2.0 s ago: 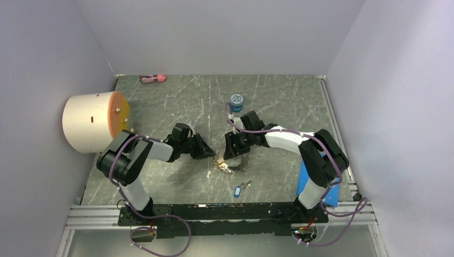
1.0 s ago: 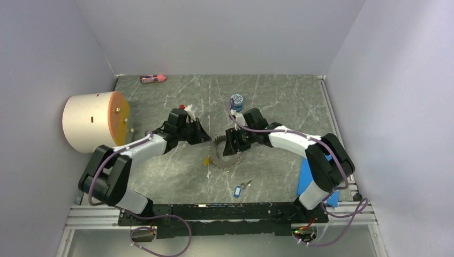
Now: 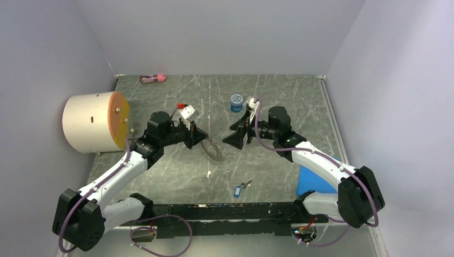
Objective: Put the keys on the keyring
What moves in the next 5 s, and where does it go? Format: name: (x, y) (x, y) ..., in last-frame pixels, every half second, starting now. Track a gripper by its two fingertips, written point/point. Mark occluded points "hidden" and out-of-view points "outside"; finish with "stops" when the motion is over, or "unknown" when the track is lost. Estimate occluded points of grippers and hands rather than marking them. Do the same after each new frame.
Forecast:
large metal keyring with small loops: (211, 148) (213, 151) (215, 156) (216, 158) (219, 155) (219, 155) (219, 156) (219, 157) (220, 157) (217, 158) (211, 158)
key with yellow tag: hidden hidden hidden hidden hidden hidden (214, 143) (217, 143) (223, 144) (224, 145) (229, 148)
robot's left gripper: (208, 135)/(208, 135) (211, 142)/(211, 142) (213, 143)/(213, 143) (213, 143)/(213, 143) (207, 132)/(212, 141) (207, 144)/(210, 153) (213, 153)/(214, 159) (217, 149)/(218, 155) (219, 152)/(219, 152) (217, 148)/(217, 148) (211, 147)/(211, 147)
robot's right gripper: (223, 139)/(229, 128) (220, 143)/(222, 133) (215, 145)/(216, 142) (213, 146)/(213, 145) (213, 145)/(213, 145) (218, 149)/(218, 148) (220, 152)/(220, 152) (219, 153)/(219, 153) (219, 152)/(219, 152) (221, 155)/(221, 142) (221, 154)/(222, 137)

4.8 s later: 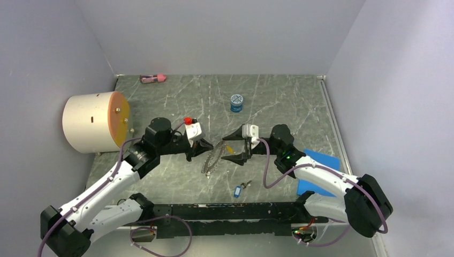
robot's left gripper: (213, 147)/(213, 147) (207, 148)/(207, 148) (204, 148)/(204, 148) (204, 149)/(204, 149) (204, 140)/(206, 147) (194, 128)/(199, 134) (197, 137)/(200, 147) (204, 137)/(205, 145) (209, 136)/(210, 143) (206, 132)/(208, 140) (209, 136)/(209, 139)
robot's right gripper: (221, 157)/(222, 139) (218, 150)/(219, 138) (208, 149)/(208, 141) (205, 148)/(205, 144) (204, 147)/(204, 146) (208, 140)/(208, 140) stops

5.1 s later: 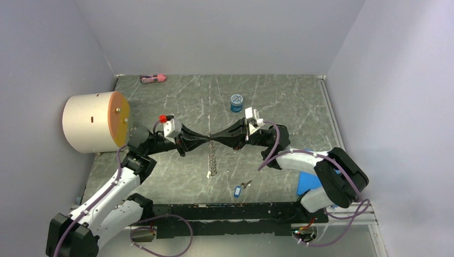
large metal keyring with small loops: (212, 155) (209, 153) (200, 151) (200, 157) (197, 154) (197, 153) (208, 159) (218, 156) (215, 158) (216, 157) (208, 155)
key with yellow tag: hidden (214, 139) (204, 135) hidden hidden (202, 136) hidden hidden hidden hidden hidden
robot's left gripper: (209, 138)/(209, 138) (206, 138)/(206, 138) (198, 141)/(198, 141) (197, 143)/(197, 143) (196, 144)/(196, 144) (200, 132)/(204, 143) (197, 121)/(201, 130) (204, 142)/(205, 155) (211, 140)/(212, 146) (214, 145)/(214, 145) (210, 143)/(210, 143)
robot's right gripper: (210, 137)/(210, 137) (212, 143)/(213, 127) (210, 141)/(211, 129) (200, 144)/(200, 136) (197, 145)/(197, 141) (198, 145)/(198, 144) (208, 144)/(208, 143) (215, 145)/(215, 145) (214, 146)/(214, 146) (214, 144)/(214, 144) (217, 147)/(217, 133)

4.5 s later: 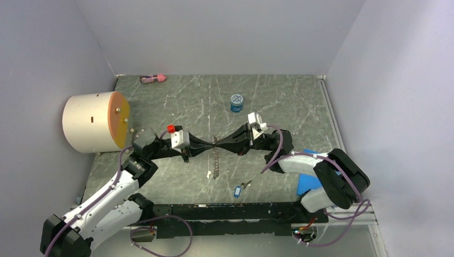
large metal keyring with small loops: (216, 157) (208, 154) (199, 152) (198, 155) (198, 157) (202, 155) (204, 154) (207, 153) stops
robot's left gripper: (214, 145)/(214, 145) (209, 143)/(209, 143) (201, 143)/(201, 143) (198, 145)/(198, 145) (198, 145)/(198, 145) (204, 134)/(207, 145) (196, 125)/(200, 134) (198, 135)/(200, 145) (204, 139)/(204, 144) (204, 139)/(205, 143) (204, 140)/(204, 140)
robot's right gripper: (214, 144)/(214, 144) (217, 147)/(217, 133) (209, 146)/(209, 135) (201, 147)/(201, 140) (198, 145)/(198, 144) (201, 144)/(201, 144) (205, 141)/(205, 141) stops

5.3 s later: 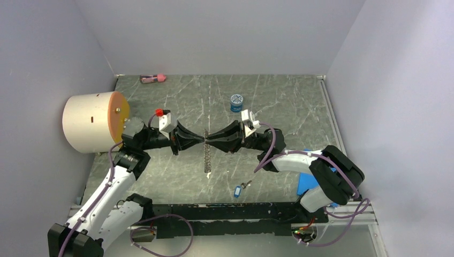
large metal keyring with small loops: (207, 151) (205, 149) (205, 151) (204, 153) (205, 151) (206, 150) (205, 157) (204, 157) stops
key with yellow tag: hidden (211, 134) (209, 136) (206, 138) (211, 138) (215, 136) (211, 143) (207, 143) (205, 142) stops
key with blue tag: (241, 189) (241, 189) (241, 189) (241, 189) (241, 189) (241, 189) (241, 189) (240, 188) (240, 188) (239, 189) (237, 177)
robot's left gripper: (204, 139)/(204, 139) (201, 138)/(201, 138) (198, 142)/(198, 142) (200, 141)/(200, 141) (203, 140)/(203, 140) (203, 141)/(203, 141) (201, 146)/(201, 146) stops
robot's right gripper: (206, 141)/(205, 137) (206, 145)/(208, 130) (225, 137)/(235, 119) (235, 137)/(251, 128) (241, 148)/(258, 147) (243, 162)/(258, 167) (237, 177)/(252, 183) (226, 164)/(241, 167) (236, 177)/(247, 178) (240, 187)/(246, 188) (237, 179)/(238, 180)

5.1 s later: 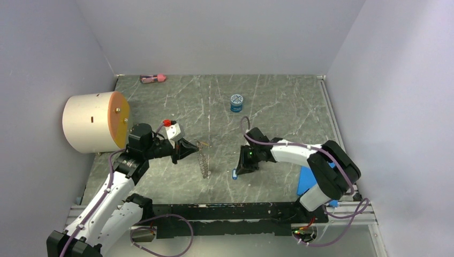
key with blue tag: (236, 172) (245, 160) (245, 158) hidden hidden (243, 159) (243, 159) (243, 158) (242, 158) (241, 149) (244, 146)
robot's right gripper: (236, 172)/(238, 172) (238, 158)/(247, 157) (246, 152)/(255, 153) (234, 166)/(244, 167) (238, 157)/(247, 157) (242, 155)/(250, 153) (243, 157)/(248, 156) (246, 155)/(246, 155) (245, 154)/(245, 154) (241, 145)/(241, 145) (247, 140)/(248, 140)

